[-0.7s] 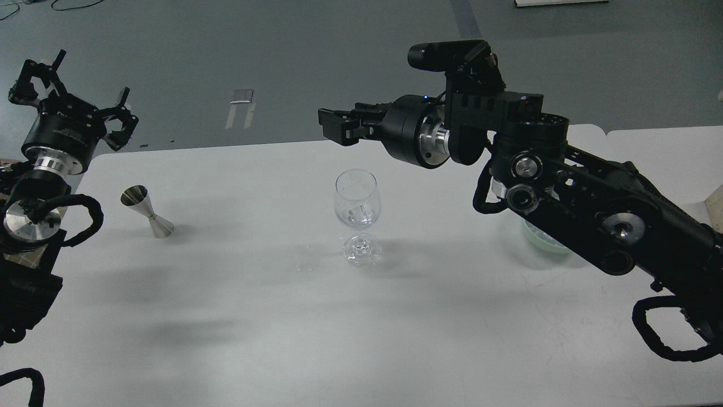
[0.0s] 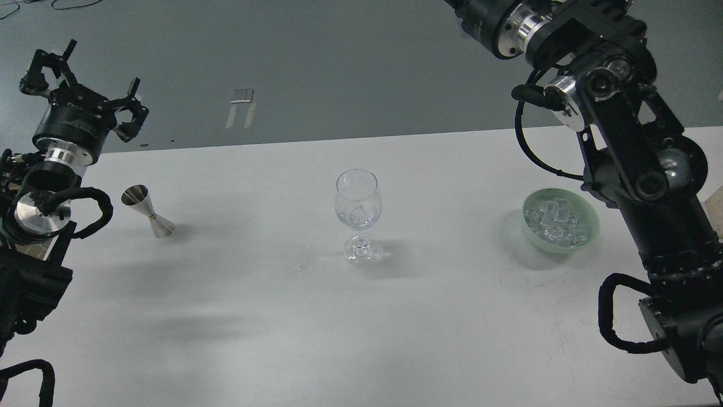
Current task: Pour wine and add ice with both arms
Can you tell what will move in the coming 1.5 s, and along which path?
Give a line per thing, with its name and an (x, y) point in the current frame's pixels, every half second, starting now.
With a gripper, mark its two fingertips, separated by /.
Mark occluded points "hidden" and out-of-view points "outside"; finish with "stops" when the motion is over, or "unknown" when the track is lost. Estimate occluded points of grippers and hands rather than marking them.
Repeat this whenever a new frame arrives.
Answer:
robot's left gripper: (74, 43)/(133, 77) (108, 29)/(166, 63) (126, 26)/(183, 59) unknown
robot's right gripper: outside outside/(468, 2) outside/(484, 2) unknown

